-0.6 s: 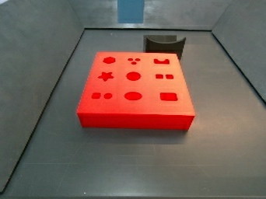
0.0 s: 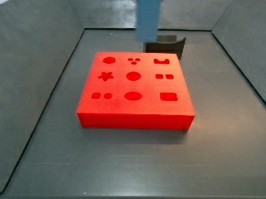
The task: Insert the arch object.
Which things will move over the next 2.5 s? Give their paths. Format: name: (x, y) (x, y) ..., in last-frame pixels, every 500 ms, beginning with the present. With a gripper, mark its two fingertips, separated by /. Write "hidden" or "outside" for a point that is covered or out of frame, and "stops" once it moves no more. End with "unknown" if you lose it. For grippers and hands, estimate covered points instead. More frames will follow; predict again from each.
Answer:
blue arch block: (148, 16) (159, 30) (167, 43) (164, 45) (162, 50) (161, 57)
robot gripper: (136, 3)/(162, 2) (148, 23)/(172, 21) (158, 39)/(178, 38) (154, 43)/(174, 42) (153, 48)/(172, 48) (153, 56)/(171, 55)

